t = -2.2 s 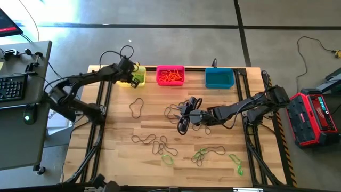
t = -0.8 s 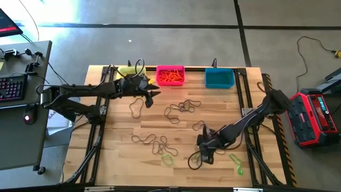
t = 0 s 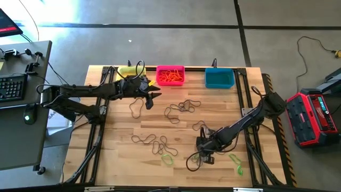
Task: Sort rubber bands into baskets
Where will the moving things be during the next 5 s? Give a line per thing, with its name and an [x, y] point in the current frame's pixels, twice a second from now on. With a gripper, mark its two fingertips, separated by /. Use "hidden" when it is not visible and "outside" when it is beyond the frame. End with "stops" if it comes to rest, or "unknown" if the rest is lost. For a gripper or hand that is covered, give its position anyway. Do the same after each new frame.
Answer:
green rubber band: [199, 154] [199, 154] [199, 154] [199, 154] [199, 154] hidden hidden hidden [189, 106] [171, 105] [169, 106]
black rubber band: [214, 150] [214, 150] [214, 150] [214, 150] [214, 150] [214, 150] hidden hidden [206, 132] stops
robot's left gripper: [160, 89]/[161, 93] [160, 89]/[161, 93] [160, 90]/[161, 94] [160, 90]/[161, 94] [160, 90]/[161, 94] [160, 91]/[161, 94] [160, 91]/[161, 94] [159, 91]/[160, 94] [159, 95]/[159, 97] [158, 103]/[159, 105] [166, 101]/[168, 108]
robot's right gripper: [204, 150]/[204, 150] [206, 147]/[206, 147] [205, 151]/[205, 148] [204, 151]/[204, 148] [206, 148]/[206, 147] [214, 138]/[214, 138] [211, 118]/[211, 118] [201, 108]/[201, 108] [194, 104]/[194, 104] [174, 99]/[174, 99] [171, 101]/[171, 101]

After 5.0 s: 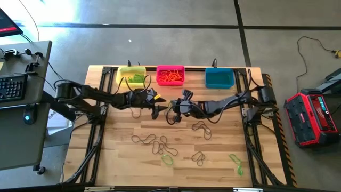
green rubber band: [169, 106] [169, 106] [167, 102] [143, 82] [135, 78] [135, 79] hidden hidden hidden [135, 79] [135, 79]
robot's left gripper: [166, 101]/[168, 108] [168, 105]/[169, 107] [165, 100]/[165, 100] [140, 80]/[140, 80] [129, 75]/[130, 76] [130, 75]/[133, 78] [143, 81]/[147, 85] [149, 89]/[152, 93] [149, 89]/[152, 94] [152, 95]/[154, 99] [163, 104]/[163, 108]
robot's right gripper: [171, 101]/[171, 101] [171, 101]/[171, 101] [170, 102]/[173, 98] [171, 103]/[173, 97] [171, 103]/[174, 98] [173, 106]/[176, 101] [198, 136]/[200, 131] [227, 155]/[231, 150] [229, 158]/[232, 154] [230, 157]/[230, 156] [195, 132]/[195, 132]

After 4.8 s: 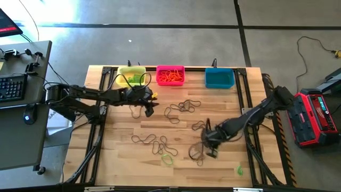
robot's left gripper: [157, 99]/[159, 104] [167, 107]/[168, 112] [176, 111]/[175, 117] [176, 114]/[176, 114] [163, 96]/[163, 96] [139, 78]/[139, 78] [136, 76]/[139, 77] [140, 78]/[144, 81] [147, 92]/[149, 96] [150, 107]/[150, 112] [149, 110]/[150, 116]
robot's right gripper: [210, 147]/[210, 147] [181, 115]/[181, 115] [175, 112]/[175, 112] [175, 111]/[175, 111] [176, 108]/[179, 103] [176, 108]/[179, 103] [176, 108]/[179, 103] [177, 114]/[179, 110] [178, 131]/[179, 126] [171, 155]/[171, 149] [166, 156]/[166, 152]

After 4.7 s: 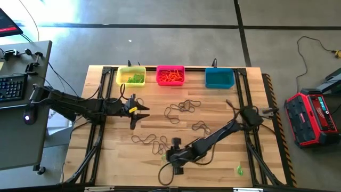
green rubber band: [167, 159] hidden hidden hidden [139, 82] [133, 79] stops
robot's left gripper: [150, 109]/[150, 115] [149, 111]/[150, 116] [148, 111]/[148, 116] [136, 94]/[137, 97] [125, 90]/[125, 90] stops
robot's right gripper: [168, 160]/[168, 154] [165, 154]/[165, 153] [153, 136]/[153, 136] [146, 103]/[146, 103] [140, 81]/[140, 81] [137, 71]/[137, 71] [137, 77]/[139, 75] [141, 79]/[141, 79] [136, 94]/[136, 94] [146, 103]/[146, 103] [176, 119]/[176, 119]

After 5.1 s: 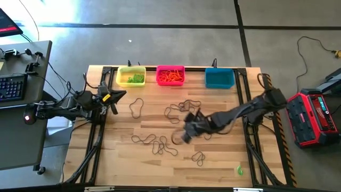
curled green rubber band: [240, 170] [240, 170] hidden hidden hidden hidden hidden hidden [136, 78] stops
robot's right gripper: [182, 126]/[182, 126] [220, 166]/[220, 166] [237, 178]/[241, 175] [237, 174]/[241, 171] [239, 173]/[239, 172] [218, 159]/[218, 159] [177, 123]/[177, 123] [154, 92]/[154, 92] [139, 79]/[139, 79] [140, 82]/[142, 80] [142, 80]/[143, 79]

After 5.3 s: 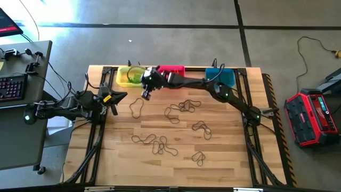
black rubber band: [136, 108] [136, 108] [136, 108] [136, 108] [136, 108] [136, 108] [136, 108] [137, 108] [140, 107] [154, 102] [156, 101]
robot's left gripper: [127, 93]/[127, 93] [129, 95]/[129, 96] [130, 94]/[130, 94] [130, 94]/[130, 94] [135, 101]/[135, 101] [138, 107]/[139, 108] [141, 108]/[142, 109] [141, 107]/[142, 108] [146, 106]/[146, 106] [155, 97]/[155, 97] [157, 96]/[157, 96]
robot's right gripper: [142, 86]/[142, 86] [147, 103]/[147, 103] [143, 102]/[145, 99] [143, 102]/[145, 99] [149, 100]/[149, 100] [163, 99]/[163, 99] [167, 97]/[167, 97] [167, 97]/[167, 97] [167, 98]/[167, 98] [161, 105]/[162, 101] [158, 101]/[162, 93]

